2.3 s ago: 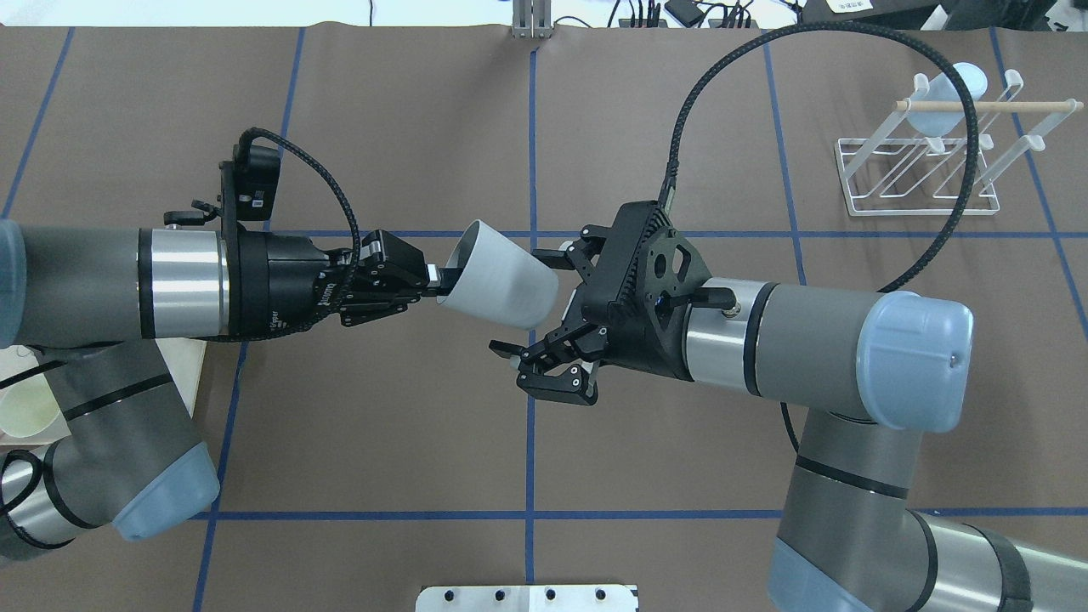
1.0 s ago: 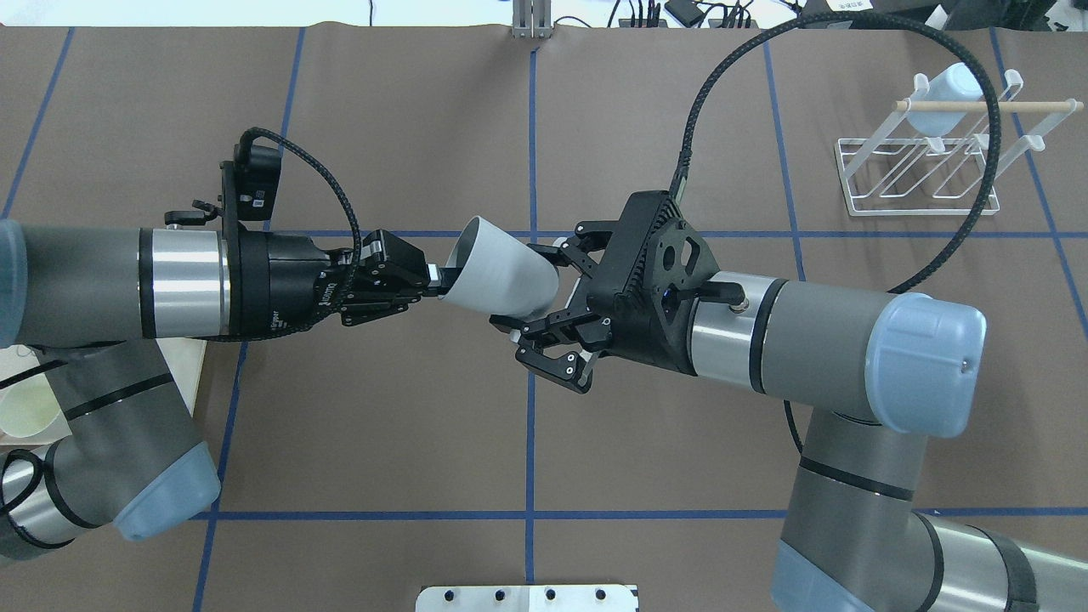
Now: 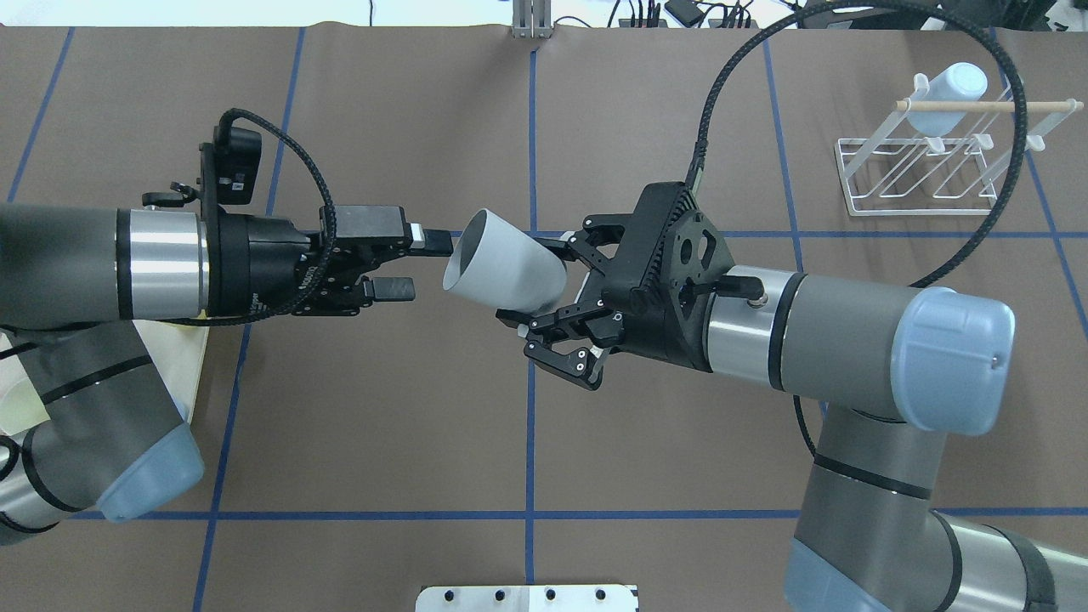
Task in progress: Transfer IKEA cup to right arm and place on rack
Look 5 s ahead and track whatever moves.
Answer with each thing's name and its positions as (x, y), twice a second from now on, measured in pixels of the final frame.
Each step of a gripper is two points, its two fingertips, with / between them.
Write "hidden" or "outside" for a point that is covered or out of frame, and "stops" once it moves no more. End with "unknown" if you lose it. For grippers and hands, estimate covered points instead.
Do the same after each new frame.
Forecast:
grey cup: (505, 265) (605, 195) (713, 138) hidden hidden hidden hidden hidden hidden hidden hidden
robot's left gripper: (416, 288)/(449, 247) (326, 257)/(365, 237) (265, 256)/(306, 250) (263, 255)/(304, 250) (263, 254)/(304, 248) (262, 254)/(302, 248) (263, 256)/(304, 250) stops
robot's right gripper: (504, 312)/(534, 250) (600, 245)/(629, 190) (749, 166)/(778, 113) (870, 103)/(883, 40) (962, 48)/outside (995, 38)/outside (990, 50)/(966, 6) (977, 60)/(953, 17) (967, 72)/(942, 31) (958, 80)/(933, 39) (958, 82)/(932, 40)

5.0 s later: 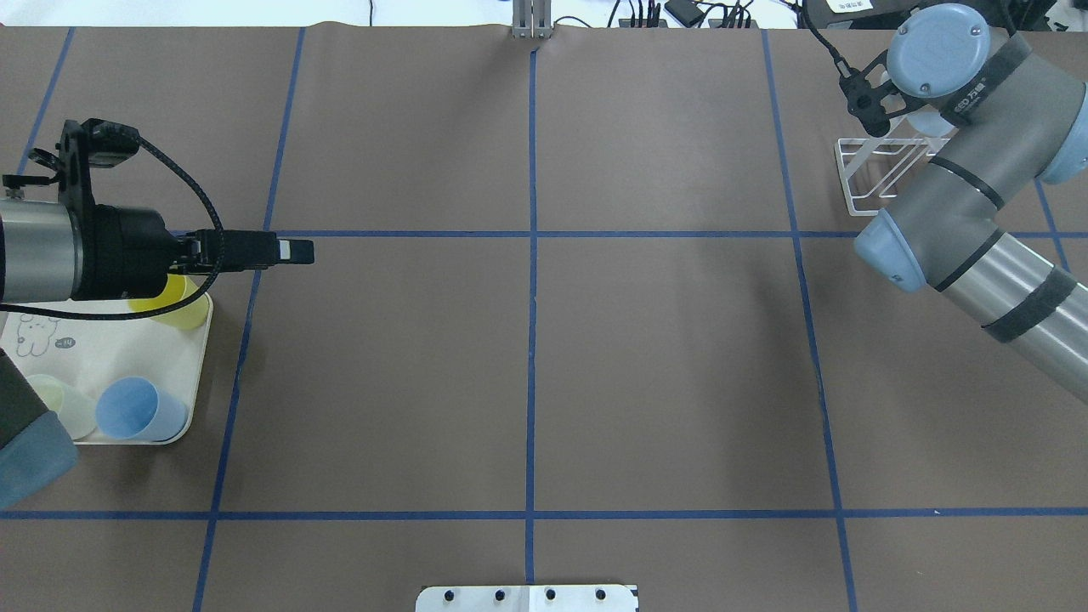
robot's left gripper: (270, 257)/(310, 252) (270, 257)/(311, 252) (262, 256)/(303, 254) (182, 240)/(225, 262) (139, 235)/(186, 262) (119, 250)/(168, 273) (99, 257)/(153, 276) (101, 261)/(150, 277) (123, 274)/(159, 287) (144, 283)/(162, 289) (152, 285)/(153, 285)
robot's right gripper: (958, 82)/(932, 40) (956, 80)/(930, 35) (939, 58)/(920, 3) (903, 86)/(913, 4) (778, 148)/(828, 79) (668, 213)/(729, 161) (655, 225)/(716, 174) stops

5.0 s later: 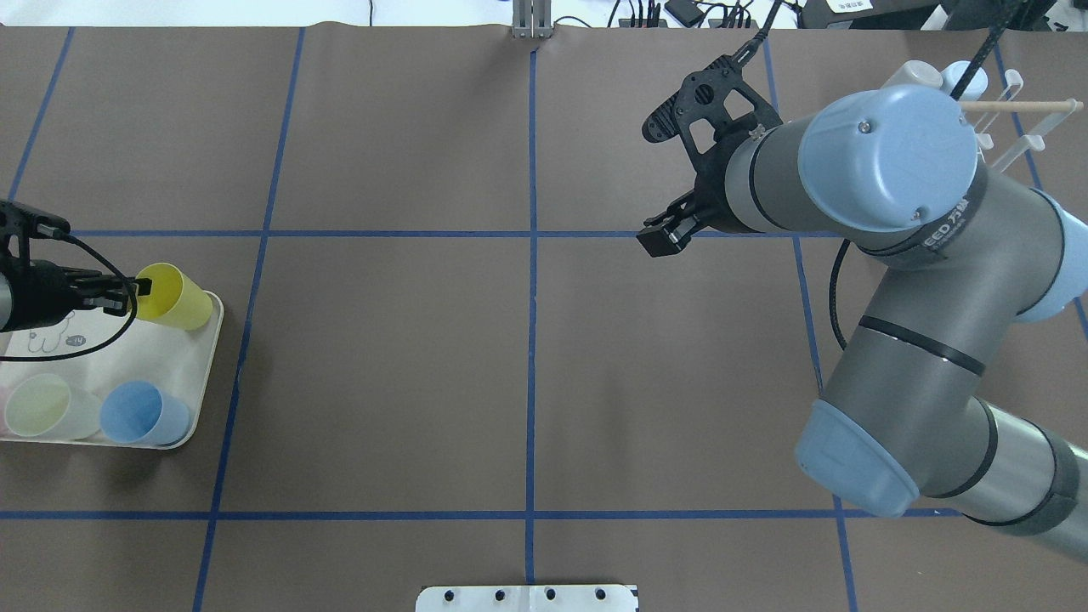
yellow cup: (175, 296) (200, 274) (226, 252) (268, 244) (390, 296) (413, 309) (428, 318) (437, 324) (449, 333) stops
robot's left gripper: (152, 285)/(153, 286) (138, 265)/(140, 265) (146, 246)/(147, 246) (232, 240)/(233, 240) (353, 290)/(354, 290) (395, 311)/(396, 310) (398, 312)/(399, 312) (405, 318)/(406, 317) (420, 329)/(421, 328) (420, 330)/(421, 329) (407, 333)/(425, 323)
robot's right gripper: (653, 228)/(712, 176) (647, 235)/(706, 183) (600, 266)/(655, 211) (529, 322)/(581, 261) (481, 357)/(530, 291) (458, 382)/(503, 307) (447, 389)/(492, 311) (441, 393)/(487, 314) (440, 391)/(483, 316) (445, 383)/(478, 325) (445, 382)/(478, 324)

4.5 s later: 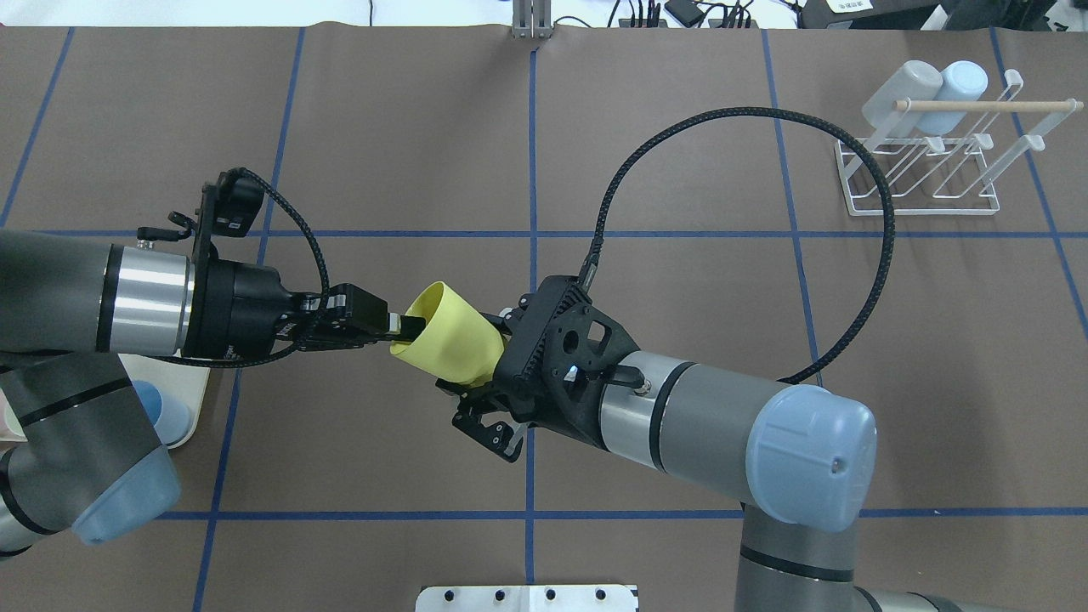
yellow cup: (449, 337) (450, 335) (453, 334) (541, 280) (663, 216) (786, 156) (909, 99) (991, 94) (998, 117) (983, 139) (976, 150)
robot's left gripper: (420, 330)/(421, 329) (405, 333)/(426, 322) (353, 316)/(387, 299) (285, 298)/(320, 295) (261, 296)/(295, 296) (235, 291)/(270, 294) stops
robot's right gripper: (445, 383)/(478, 325) (445, 382)/(478, 324) (456, 378)/(489, 321) (523, 341)/(557, 285) (673, 257)/(705, 206) (809, 189)/(827, 132) (943, 128)/(942, 67) (1073, 93)/(1046, 40) (1077, 105)/(1050, 58) (1046, 129)/(1020, 85) (1048, 134)/(1020, 91)

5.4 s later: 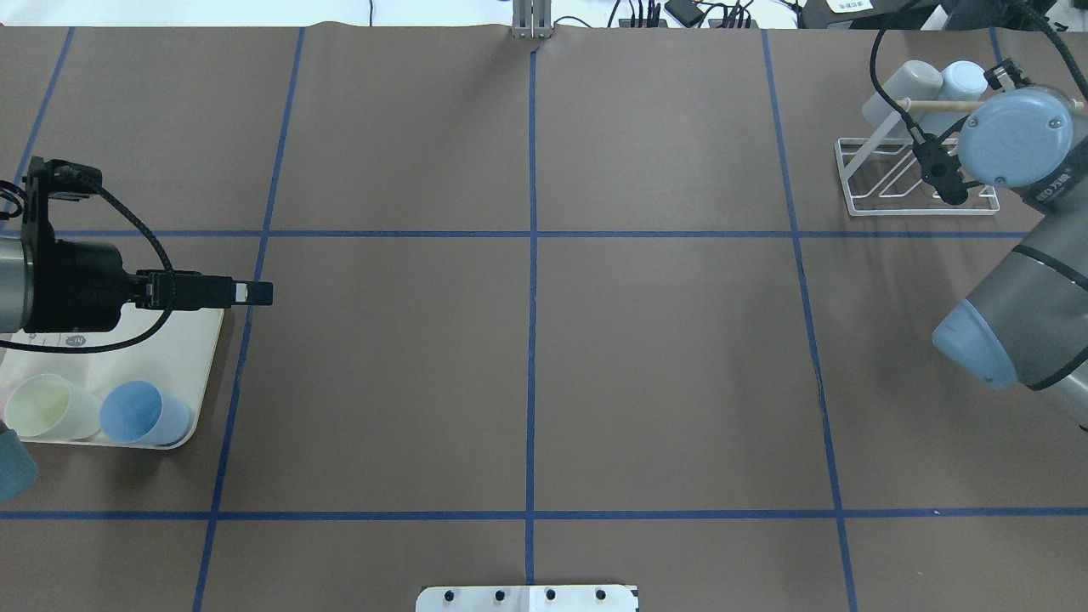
robot's left gripper: (236, 290)/(271, 293) (236, 290)/(271, 293) (237, 290)/(271, 293) (236, 290)/(271, 293) (237, 291)/(272, 294) (231, 291)/(267, 295) (143, 274)/(181, 292) (76, 266)/(121, 290) (14, 277)/(67, 309) outside outside
robot's right gripper: (1051, 133)/(1023, 91) (1047, 135)/(1019, 93) (1043, 137)/(1015, 96) (1042, 136)/(1014, 95) (1042, 142)/(1004, 84) (1031, 132)/(997, 70) (959, 159)/(956, 85) (853, 222)/(888, 153) (785, 269)/(834, 209) (777, 277)/(826, 219) (776, 279)/(825, 220)

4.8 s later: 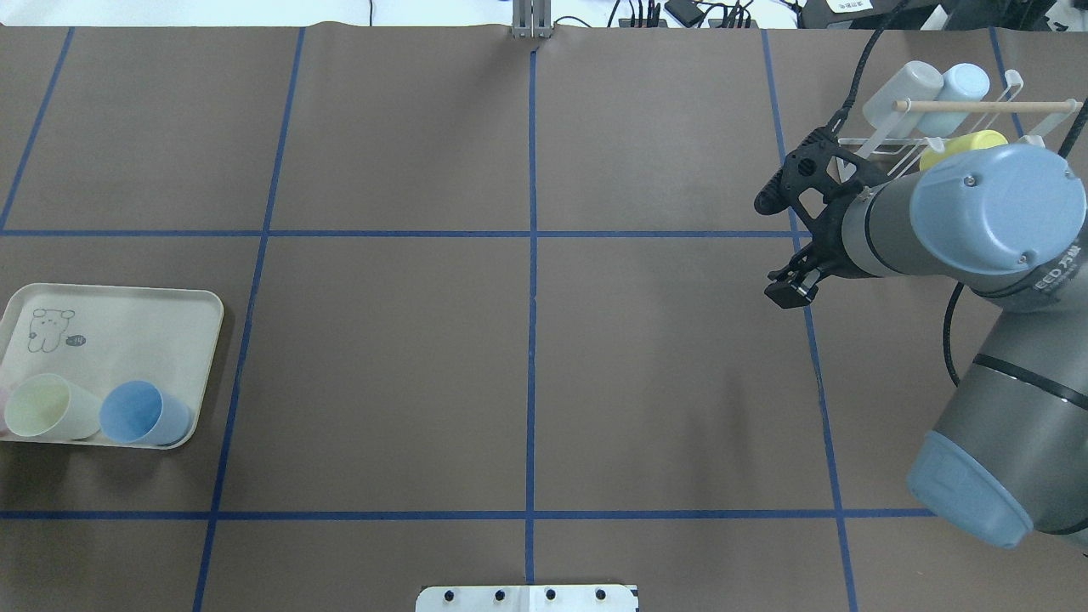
pale pink cup: (0, 405) (0, 405) (0, 405) (0, 405) (0, 407) (0, 403) (1, 337) (37, 261) (131, 213) (269, 223) (398, 240)
robot's left gripper: outside outside outside outside outside outside outside outside (106, 213)/(106, 213) (276, 228)/(275, 227) (393, 259)/(393, 258)
robot's right gripper: (776, 278)/(825, 220) (776, 279)/(825, 221) (776, 279)/(824, 221) (775, 279)/(823, 220) (775, 279)/(823, 220) (771, 277)/(819, 218) (746, 271)/(793, 211) (690, 287)/(736, 225) (611, 328)/(651, 262) (562, 368)/(597, 299) (536, 382)/(571, 309)

